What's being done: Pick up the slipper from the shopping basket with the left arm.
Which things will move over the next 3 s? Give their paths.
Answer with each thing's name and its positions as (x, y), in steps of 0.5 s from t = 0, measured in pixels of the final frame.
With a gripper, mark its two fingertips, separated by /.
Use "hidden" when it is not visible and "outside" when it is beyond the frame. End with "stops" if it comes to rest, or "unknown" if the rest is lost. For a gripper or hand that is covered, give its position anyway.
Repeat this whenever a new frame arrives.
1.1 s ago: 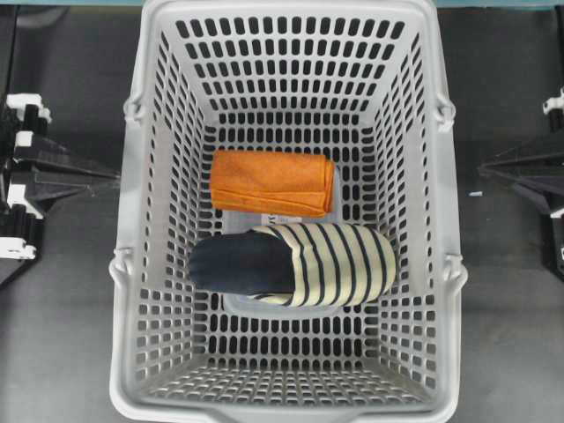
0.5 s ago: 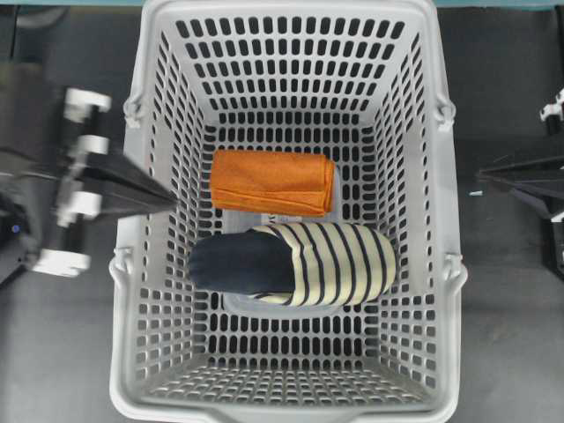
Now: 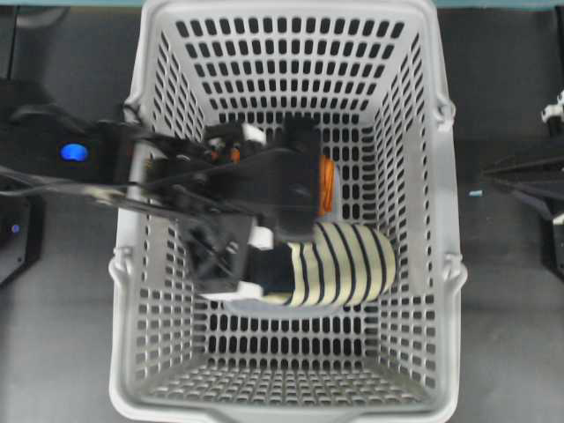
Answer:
striped slipper with navy insole: (293, 264) (293, 264) (291, 267) (288, 273) (285, 248) (291, 241) (291, 241)
robot's left gripper: (294, 230)/(293, 237) (330, 230)/(327, 302) (322, 240)/(320, 303) (327, 258)/(326, 267) (335, 227)/(334, 238) (346, 223)/(344, 235) (345, 223)/(344, 234)
robot's right gripper: (500, 186)/(499, 172) (503, 188)/(502, 174) (502, 190)/(500, 177) (504, 192)/(502, 179) (514, 190)/(513, 177) stops

